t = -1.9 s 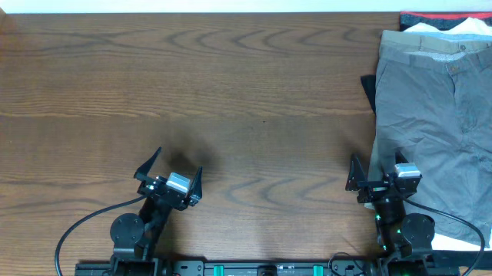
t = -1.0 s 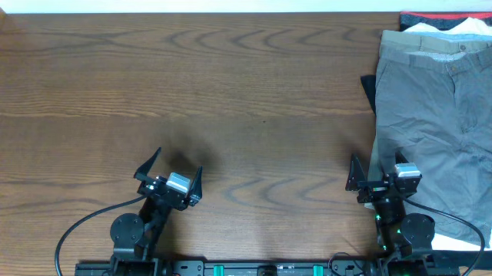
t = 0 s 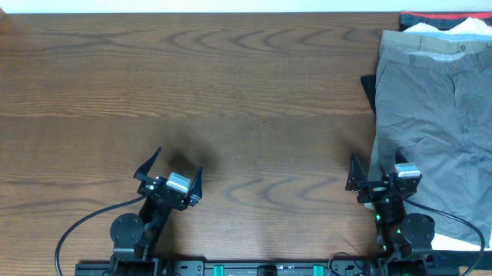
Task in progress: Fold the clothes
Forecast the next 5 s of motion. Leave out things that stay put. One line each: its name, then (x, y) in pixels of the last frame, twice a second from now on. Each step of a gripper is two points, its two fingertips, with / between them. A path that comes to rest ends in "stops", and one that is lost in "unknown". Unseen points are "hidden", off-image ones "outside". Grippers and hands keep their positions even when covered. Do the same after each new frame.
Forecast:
robot's left gripper: (162, 152)/(200, 170) (162, 152)/(200, 170) (162, 152)/(200, 170) (162, 152)/(200, 170) (162, 152)/(200, 170) (172, 152)/(210, 174) (164, 138)/(204, 153) (169, 91)/(207, 91) (180, 95)/(215, 93) (188, 105)/(225, 106) (186, 106)/(223, 107)
robot's right gripper: (353, 155)/(394, 152) (353, 155)/(394, 152) (353, 155)/(394, 152) (353, 155)/(394, 152) (353, 155)/(394, 152) (342, 157)/(377, 149) (341, 142)/(378, 135) (338, 86)/(376, 87) (368, 81)/(402, 93) (372, 86)/(395, 96) (367, 98)/(385, 104)

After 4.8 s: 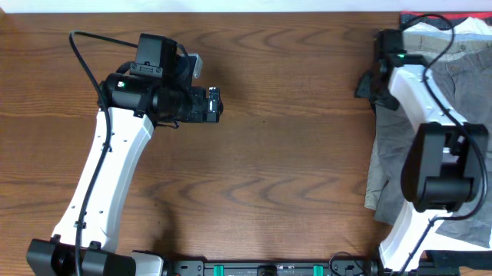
grey shorts: (437, 141) (437, 141) (437, 141) (437, 141) (436, 139) (426, 132) (395, 130) (364, 129) (355, 129) stops
robot's left gripper: (186, 105)/(224, 106) (186, 107)/(223, 108) (186, 107)/(223, 108) (186, 109)/(223, 110) (186, 109)/(223, 110) (186, 108)/(223, 109) (176, 117)/(215, 118) (139, 117)/(180, 112) (176, 82)/(213, 86) (227, 88)/(255, 94) (246, 84)/(247, 84)
robot's right gripper: (365, 94)/(387, 102) (379, 102)/(379, 102) (370, 95)/(391, 102) (376, 101)/(388, 105) (386, 96)/(386, 96) (376, 60)/(376, 60) (300, 64)/(300, 64) (218, 100)/(246, 89) (274, 89)/(305, 85) (305, 93)/(336, 94) (309, 100)/(340, 101)

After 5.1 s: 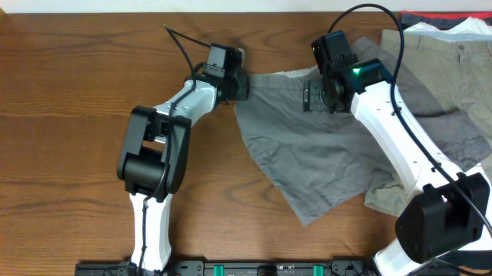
grey shorts: (354, 129) (268, 119) (248, 120) (229, 120) (229, 120) (229, 120) (232, 123) (242, 133) (242, 135) (243, 138) (219, 137)
robot's left gripper: (241, 83)/(242, 83) (155, 90)/(156, 90) (129, 96)/(130, 96) (141, 81)/(158, 78) (165, 84)/(171, 84) (151, 91)/(171, 90) (128, 84)/(160, 84) (123, 81)/(157, 81) (136, 82)/(164, 83) (202, 86)/(202, 86) (176, 91)/(176, 91)
robot's right gripper: (310, 100)/(341, 101) (310, 100)/(341, 100) (315, 97)/(319, 97) (309, 108)/(320, 108) (308, 118)/(310, 118) (265, 156)/(269, 153) (258, 161)/(260, 159) (294, 204)/(294, 203) (277, 162)/(279, 161) (289, 129)/(292, 128) (290, 130)/(293, 129)

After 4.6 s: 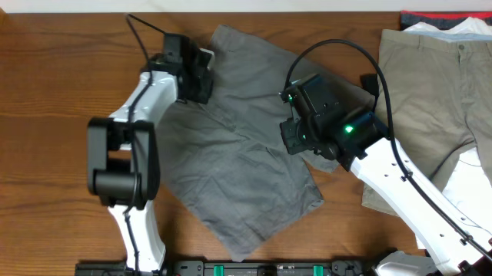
grey shorts: (243, 138) (213, 137) (199, 137) (208, 138) (232, 136) (252, 134) stops
robot's left gripper: (207, 88)/(207, 88) (157, 97)/(158, 97) (124, 121)/(132, 119) (98, 99)/(123, 89) (109, 117)/(135, 107) (134, 158)/(165, 146) (150, 210)/(176, 193) (160, 207)/(166, 202) (159, 199)/(171, 189) (152, 191)/(170, 178) (133, 216)/(150, 191)
robot's right gripper: (290, 131)/(293, 130) (288, 127)/(293, 126) (265, 142)/(270, 140) (286, 159)/(288, 158) (342, 130)/(345, 131) (332, 122)/(355, 123) (332, 129)/(356, 131) (332, 129)/(356, 131) (342, 126)/(367, 130) (336, 141)/(360, 147) (333, 142)/(358, 146)

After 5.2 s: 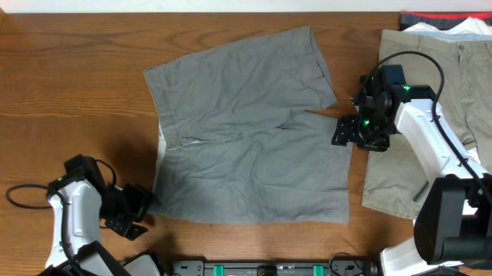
grey shorts: (252, 134) (252, 134) (252, 135) (252, 135) (251, 136) (251, 136) (251, 136) (252, 134) (253, 128) (253, 120) (253, 110)
robot's left gripper: (145, 226)/(157, 203) (143, 214)/(149, 202) (151, 220)/(155, 211) (155, 218)/(156, 218) (151, 211)/(152, 210) (152, 211)/(152, 210) (151, 211)/(152, 210) (152, 211)/(152, 210) (160, 213)/(160, 213) (152, 203)/(152, 202) (136, 167)/(136, 166)
robot's right gripper: (333, 141)/(357, 146) (333, 140)/(357, 145) (333, 139)/(357, 144) (334, 143)/(358, 147) (338, 176)/(361, 185) (335, 209)/(358, 223) (327, 219)/(344, 231) (334, 218)/(337, 220) (355, 184)/(355, 184) (367, 145)/(367, 145) (346, 83)/(346, 83)

